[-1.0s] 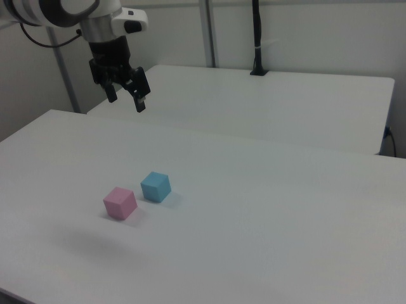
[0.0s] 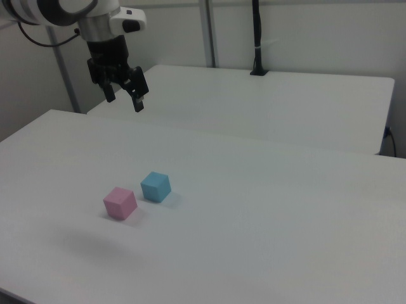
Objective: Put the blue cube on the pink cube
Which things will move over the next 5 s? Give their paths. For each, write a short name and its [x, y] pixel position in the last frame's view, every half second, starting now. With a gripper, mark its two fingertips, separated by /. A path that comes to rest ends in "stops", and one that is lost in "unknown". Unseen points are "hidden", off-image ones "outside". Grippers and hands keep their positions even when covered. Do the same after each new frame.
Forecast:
blue cube: [156, 187] [156, 187] [156, 187] [156, 187] [156, 187] [156, 187] [156, 187] [156, 187] [156, 187] [154, 184] [148, 173]
gripper: [139, 110]/[114, 102] [139, 110]/[113, 102] [139, 110]/[113, 102] [138, 110]/[112, 102] [138, 111]/[112, 103] [136, 113]/[110, 105] [146, 136]/[118, 130] [162, 162]/[135, 156] [160, 176]/[137, 169] [165, 186]/[144, 181] [160, 175]/[146, 172]

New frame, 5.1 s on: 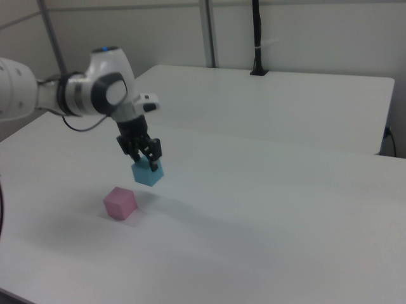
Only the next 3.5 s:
blue cube: [147, 170] [136, 176] [125, 181] [118, 185] [113, 187] stops
gripper: [156, 171]/[142, 168] [126, 178]/[110, 176] [130, 182]/[116, 179] [123, 180]/[108, 178] [120, 184]/[103, 181] [123, 169]/[101, 165] [120, 128]/[99, 123] [134, 120]/[108, 116]

